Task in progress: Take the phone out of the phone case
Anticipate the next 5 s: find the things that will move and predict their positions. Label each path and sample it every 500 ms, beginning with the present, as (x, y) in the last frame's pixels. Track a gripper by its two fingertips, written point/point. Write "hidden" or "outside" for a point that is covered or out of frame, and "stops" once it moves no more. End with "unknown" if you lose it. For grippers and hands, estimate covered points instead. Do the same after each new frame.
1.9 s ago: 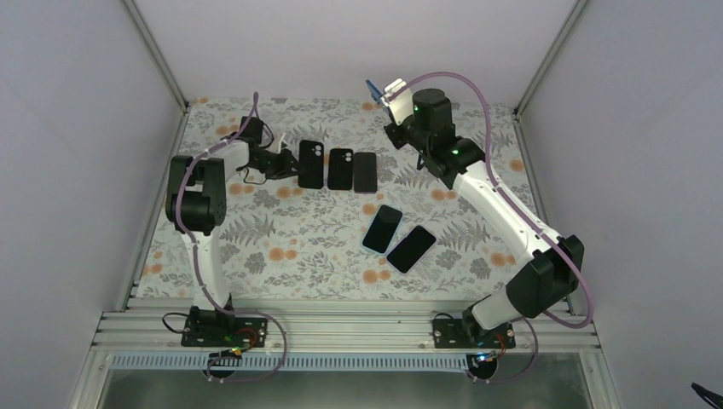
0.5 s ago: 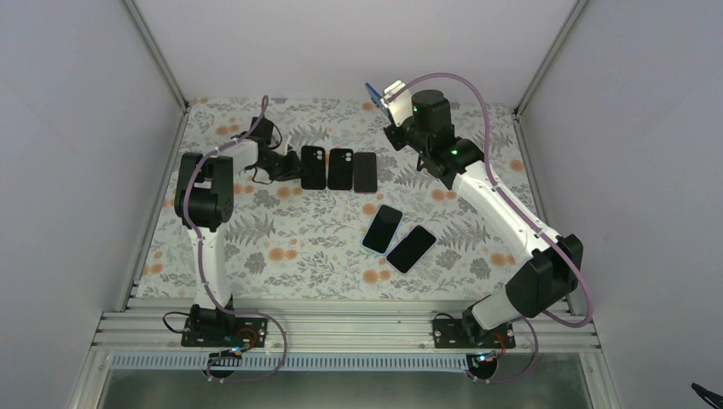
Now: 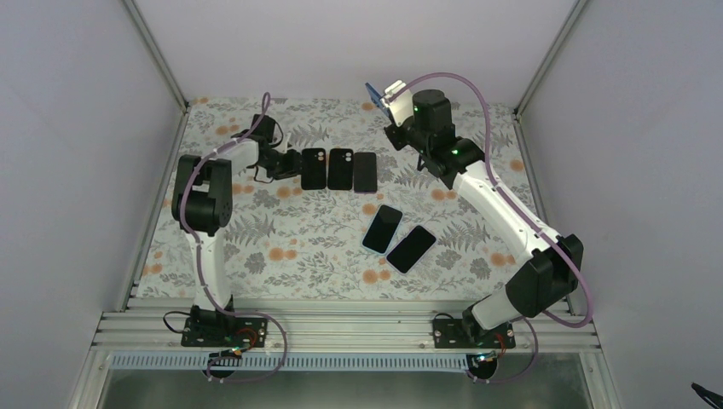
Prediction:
dark blue phone: (376, 97) (375, 98) (368, 110) (360, 122) (353, 128) (351, 131) (351, 137) (347, 139) (339, 139) (333, 140) (336, 148)
robot's left gripper: (297, 174)/(308, 171) (284, 150)/(310, 146) (298, 106)/(315, 102) (312, 120)/(319, 107) (319, 126)/(325, 113) (325, 128)/(329, 118) (332, 128)/(333, 124) (334, 128)/(334, 126) (323, 125)/(324, 124) (319, 128)/(319, 128) (320, 132)/(320, 132)
robot's right gripper: (392, 110)/(393, 109) (391, 111)/(392, 110) (382, 109)/(383, 107) (366, 127)/(366, 126) (354, 144)/(354, 143) (349, 152)/(349, 151) (348, 159)/(348, 158) (348, 165)/(349, 159) (334, 175)/(343, 146) (329, 191)/(342, 153) (358, 150)/(380, 122)

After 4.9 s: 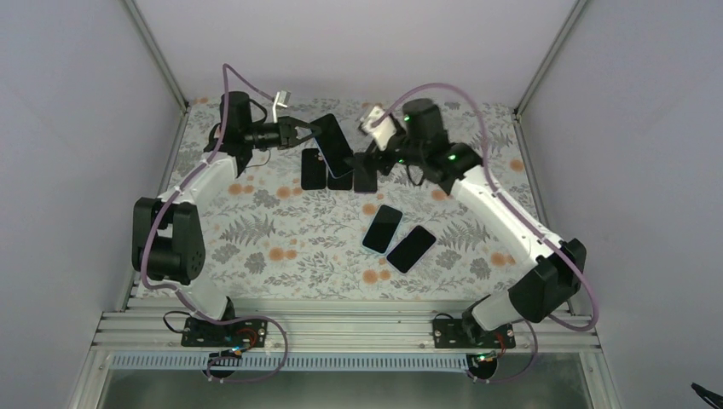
dark blue phone: (333, 145) (348, 160) (354, 164) (357, 165) (373, 157) (391, 162) (395, 166) stops
robot's left gripper: (319, 130)/(320, 130) (334, 142)/(334, 143) (343, 147)/(343, 148) (346, 145)/(346, 147) (338, 127)/(344, 139) (327, 119)/(342, 128) (322, 119)/(340, 127) stops
robot's right gripper: (347, 159)/(368, 128) (363, 161)/(373, 147) (363, 170)/(366, 165) (362, 168)/(363, 167) (378, 160)/(378, 159) (397, 164)/(397, 165) (401, 166)/(401, 166) (399, 169)/(400, 170) stops

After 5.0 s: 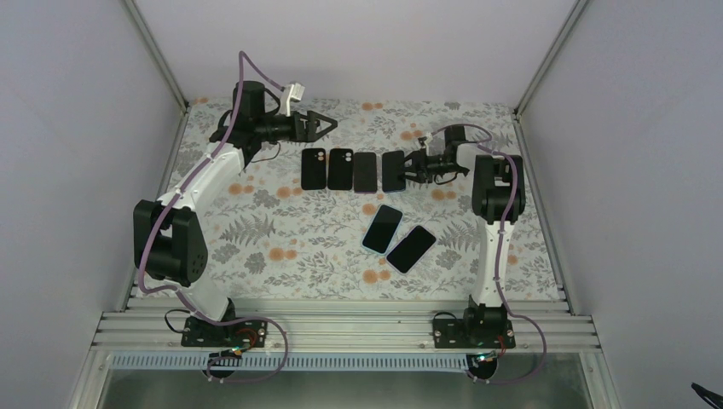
robot's left gripper: (319, 123)/(336, 124) (318, 124)/(336, 125) (311, 124)/(332, 125) (309, 121)/(331, 123) (315, 134)/(338, 138) (356, 192)/(380, 209) (370, 216)/(392, 239) (374, 218)/(395, 242) (368, 219)/(389, 243) (365, 222)/(383, 240) (356, 216)/(375, 235)
robot's right gripper: (395, 168)/(398, 174) (390, 165)/(397, 175) (392, 153)/(405, 165) (400, 162)/(420, 161) (396, 188)/(417, 179) (399, 171)/(423, 162) (408, 163)/(433, 156) (411, 159)/(436, 153) (412, 159)/(437, 153) (414, 157)/(439, 152) (422, 142)/(446, 139)

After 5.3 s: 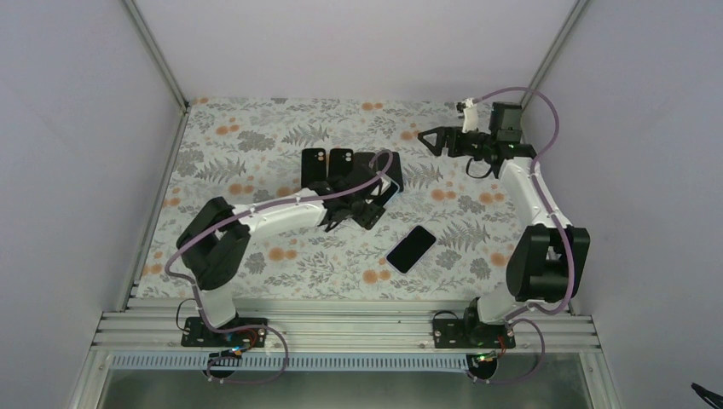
phone in light blue case: (377, 199) (382, 179) (385, 165) (385, 163) stops
robot's left gripper: (358, 195)/(379, 213) (361, 175)/(384, 193) (365, 164)/(389, 182) (366, 163)/(390, 179) (365, 161)/(391, 179) (354, 150)/(378, 172) (347, 160)/(356, 180) (350, 172)/(354, 185) (350, 172)/(354, 183) stops
robot's right gripper: (420, 136)/(441, 135) (411, 152)/(424, 158) (392, 163)/(399, 168) (386, 167)/(388, 168) (386, 164)/(387, 165) (389, 163)/(389, 163) (390, 158)/(390, 157) (390, 159)/(390, 159) (386, 162)/(385, 161) stops

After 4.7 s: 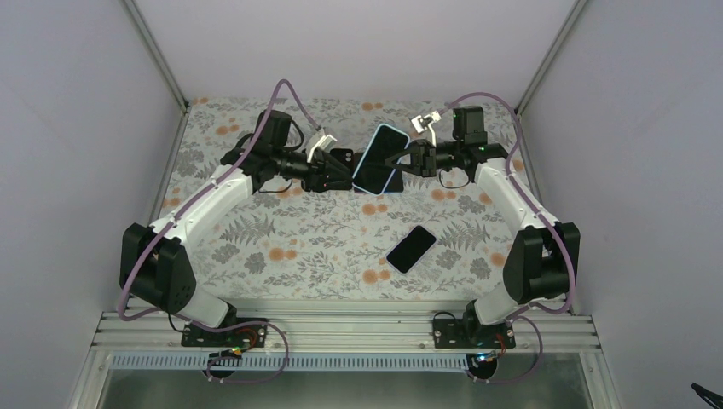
phone in light blue case: (381, 159) (381, 159) (378, 159) (378, 158) (378, 158) (377, 157) (374, 162) (365, 175) (354, 190) stops
robot's left gripper: (349, 172)/(351, 180) (348, 172)/(351, 179) (348, 176)/(350, 184) (349, 177)/(350, 184) (349, 177)/(350, 182) (346, 175)/(347, 180) (343, 173)/(345, 177) (335, 156)/(336, 167) (347, 164)/(345, 175) (351, 172)/(351, 174) (348, 166)/(348, 168)
robot's right gripper: (385, 162)/(385, 161) (385, 162)/(385, 161) (383, 163)/(382, 162) (384, 162)/(383, 161) (383, 161)/(383, 160) (383, 161)/(382, 160) (380, 166)/(379, 164) (377, 169)/(377, 168) (358, 192)/(358, 191) (357, 194)/(357, 193) (359, 183)/(357, 176)

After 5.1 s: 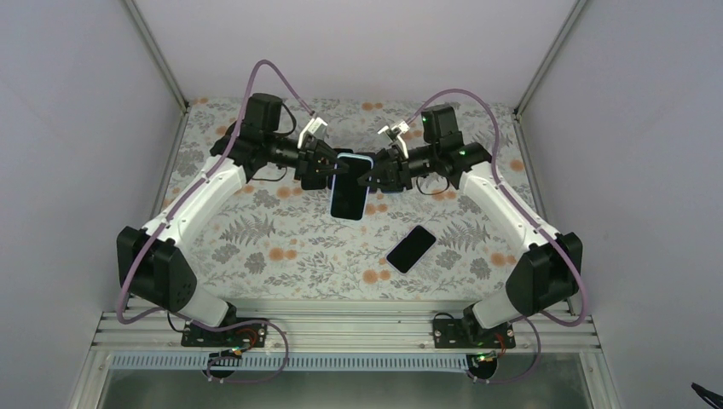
phone in light blue case: (351, 186) (351, 184) (356, 180) (369, 161) (369, 159) (369, 158) (369, 157) (368, 161) stops
robot's left gripper: (348, 166)/(348, 168) (348, 163)/(348, 165) (340, 153)/(339, 163) (336, 166)/(334, 177) (345, 180)/(343, 191) (346, 182)/(345, 191) (345, 180)/(345, 187) (342, 179)/(342, 185) (340, 178)/(339, 186) (345, 182)/(342, 192) (345, 181)/(343, 191)
robot's right gripper: (358, 181)/(357, 175) (356, 173)/(356, 172) (362, 166)/(361, 165) (375, 147)/(375, 147) (376, 145)/(375, 144) (376, 145)/(376, 144) (377, 144)/(376, 143) (376, 143)/(376, 142) (376, 150)/(375, 149) stops

